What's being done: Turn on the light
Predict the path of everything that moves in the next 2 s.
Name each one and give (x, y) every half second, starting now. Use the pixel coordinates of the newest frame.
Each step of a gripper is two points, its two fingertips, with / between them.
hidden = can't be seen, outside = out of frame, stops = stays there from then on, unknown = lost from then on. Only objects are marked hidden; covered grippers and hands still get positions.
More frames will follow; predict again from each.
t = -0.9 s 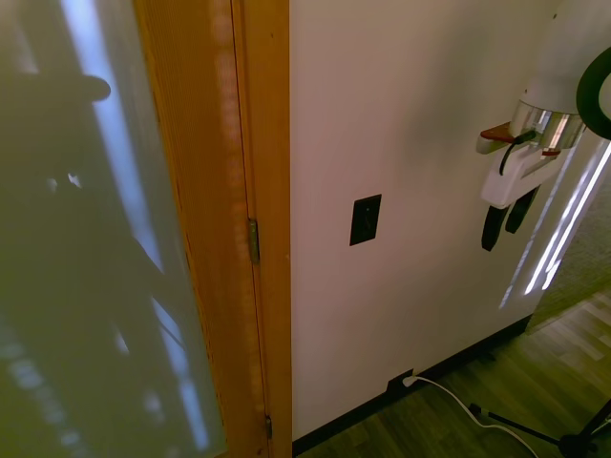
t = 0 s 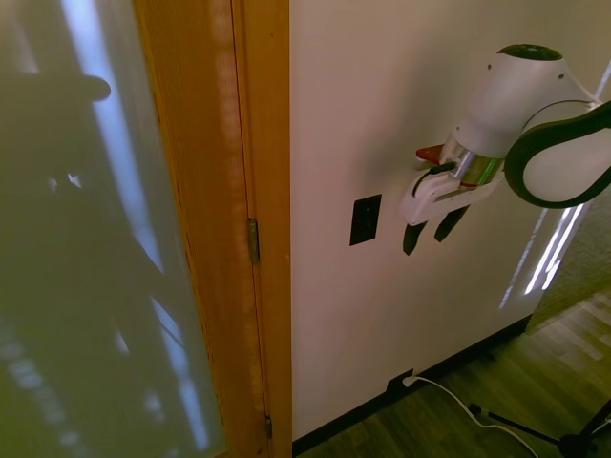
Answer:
white robot gripper with black fingers: (408, 254)/(439, 240) (370, 243)/(404, 233) (352, 236)/(387, 229) (354, 236)/(380, 230) (361, 233)/(374, 231)

